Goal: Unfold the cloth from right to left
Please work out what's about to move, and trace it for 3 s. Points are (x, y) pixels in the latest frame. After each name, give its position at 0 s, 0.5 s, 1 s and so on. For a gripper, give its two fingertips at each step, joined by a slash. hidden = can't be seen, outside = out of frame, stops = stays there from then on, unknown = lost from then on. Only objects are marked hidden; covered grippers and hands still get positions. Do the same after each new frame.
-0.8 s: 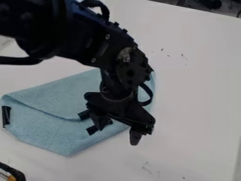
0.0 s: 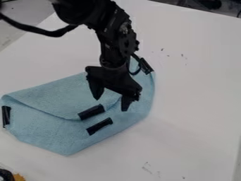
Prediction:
black robot gripper: (97, 100)/(124, 111) (91, 103)/(118, 113) (87, 107)/(113, 117) (95, 112)/(103, 114) (98, 93)/(103, 94) (94, 69)/(98, 70) (85, 54)/(88, 55)

